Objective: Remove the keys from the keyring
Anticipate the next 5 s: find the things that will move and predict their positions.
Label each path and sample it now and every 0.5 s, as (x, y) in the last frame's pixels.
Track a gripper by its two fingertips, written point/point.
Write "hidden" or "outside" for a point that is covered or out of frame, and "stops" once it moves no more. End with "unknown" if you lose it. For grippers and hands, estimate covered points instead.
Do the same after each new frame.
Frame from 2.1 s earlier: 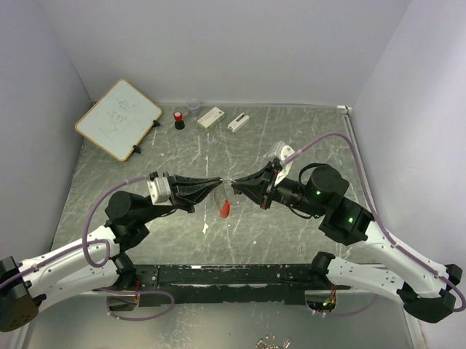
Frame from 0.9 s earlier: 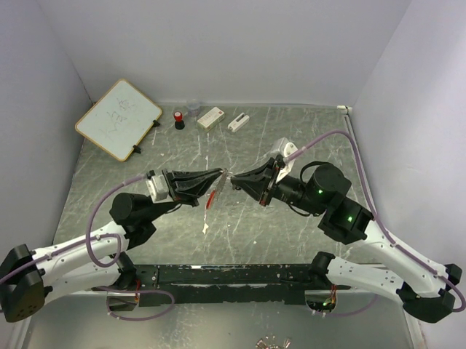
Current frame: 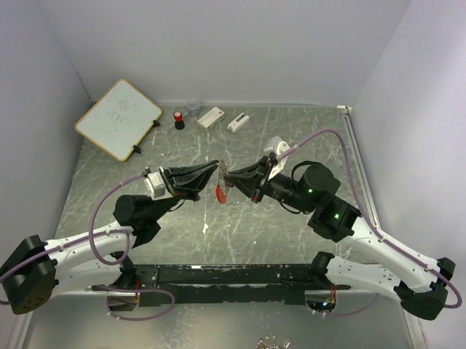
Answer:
metal keyring holder with red handle: (222, 184) (219, 185) (218, 184) (219, 181) (226, 178) (229, 180) (224, 182) (228, 182) (231, 181) (234, 181) (233, 185)
small black-headed key: (229, 182) (229, 182) (230, 178) (229, 172) (229, 167) (225, 169) (231, 167) (233, 171) stops
robot's left gripper: (217, 161)/(217, 161) (216, 159)/(216, 159) (218, 159)/(218, 159) (219, 159)/(219, 159) (222, 159)/(222, 159) (224, 163)/(224, 163) (203, 163)/(207, 171) (212, 155)/(217, 163) (207, 158)/(210, 164) (224, 168)/(227, 174) (225, 168)/(227, 172)
robot's right gripper: (225, 175)/(226, 174) (224, 174)/(224, 173) (225, 170)/(225, 169) (224, 165)/(225, 164) (224, 158)/(224, 157) (218, 160)/(219, 159) (226, 158)/(227, 157) (228, 163)/(228, 161) stops

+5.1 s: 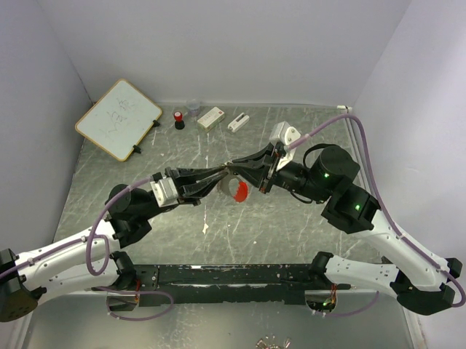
metal keyring holder with red handle: (232, 186) (228, 186) (230, 181) (232, 178) (224, 187) (221, 202) (226, 203) (233, 205) (224, 207) stops
small black-headed key: (234, 172) (233, 172) (232, 170) (229, 166) (229, 176) (231, 190) (230, 193) hidden hidden hidden hidden
robot's left gripper: (225, 167)/(227, 172) (225, 167)/(226, 168) (228, 162)/(228, 162) (226, 156)/(226, 156) (224, 162)/(227, 169) (185, 160)/(193, 175) (206, 158)/(211, 167) (203, 168)/(208, 178) (219, 176)/(222, 187) (217, 173)/(221, 184) (219, 177)/(222, 188)
robot's right gripper: (229, 163)/(229, 162) (227, 164)/(228, 162) (225, 163)/(226, 162) (221, 158)/(222, 157) (223, 170)/(224, 169) (226, 182)/(226, 181) (222, 188)/(222, 186) (227, 189)/(227, 188) stops

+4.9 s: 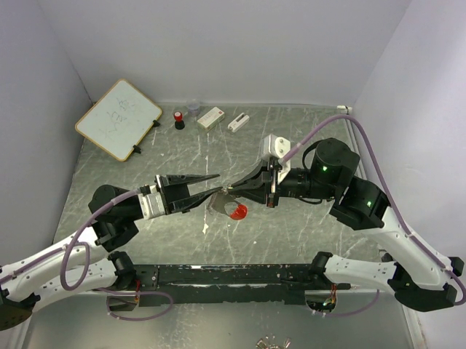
metal keyring holder with red handle: (226, 206) (229, 210) (230, 211) (234, 214) (232, 207) (229, 193) (223, 187) (229, 188) (231, 203) (227, 195) (231, 193)
robot's left gripper: (219, 176)/(222, 186) (223, 182)/(225, 193) (230, 181)/(232, 192) (237, 191)/(237, 191) (233, 182)/(233, 182) (229, 166)/(229, 166) (231, 161)/(231, 161) (227, 157)/(227, 157) (223, 149)/(223, 149) (205, 140)/(208, 144) (207, 148)/(208, 154)
robot's right gripper: (228, 189)/(229, 188) (228, 189)/(229, 187) (230, 189)/(230, 187) (232, 189)/(232, 188) (232, 185)/(232, 184) (229, 177)/(229, 176) (222, 175)/(222, 174) (224, 173)/(224, 172) (225, 181)/(226, 180) (229, 179)/(230, 178) (231, 181)/(231, 180)

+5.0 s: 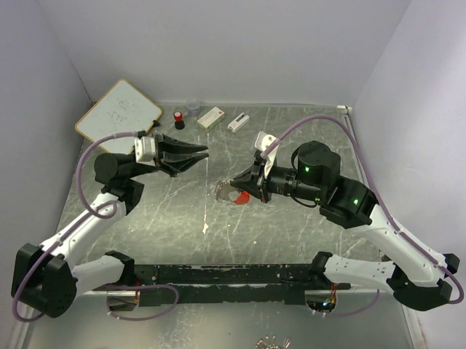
metal keyring holder with red handle: (232, 193) (235, 196) (235, 197) (235, 197) (235, 198) (236, 201) (232, 204) (232, 207) (231, 197) (226, 177) (220, 166)
robot's left gripper: (207, 148)/(208, 154) (207, 149)/(208, 156) (214, 156)/(215, 164) (220, 158)/(220, 167) (230, 171)/(229, 179) (235, 175)/(233, 183) (235, 180)/(233, 188) (233, 185)/(233, 187) (236, 178)/(236, 178) (237, 160)/(237, 160) (217, 148)/(217, 148)
robot's right gripper: (231, 182)/(231, 180) (232, 182)/(233, 181) (232, 184)/(233, 182) (232, 184)/(232, 183) (232, 184)/(232, 183) (232, 184)/(232, 183) (232, 184)/(232, 182) (231, 184)/(232, 183) (230, 183)/(230, 181) (225, 184)/(225, 183) (247, 158)/(248, 158)

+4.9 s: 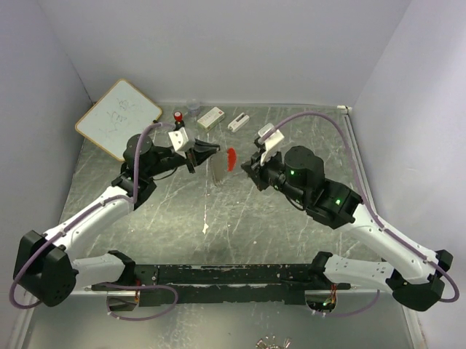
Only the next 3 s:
metal keyring holder with red handle: (222, 165) (213, 176) (218, 187) (218, 182) stops
robot's left gripper: (220, 148)/(220, 148) (210, 160)/(210, 160) (210, 161)/(210, 161) (192, 157)/(208, 167) (183, 143)/(201, 154) (171, 154)/(191, 163) (165, 160)/(186, 167)
robot's right gripper: (243, 163)/(244, 162) (282, 146)/(283, 146) (270, 155)/(271, 155) (265, 161)/(271, 161) (267, 152)/(286, 152) (273, 160)/(298, 161) (277, 166)/(301, 168)

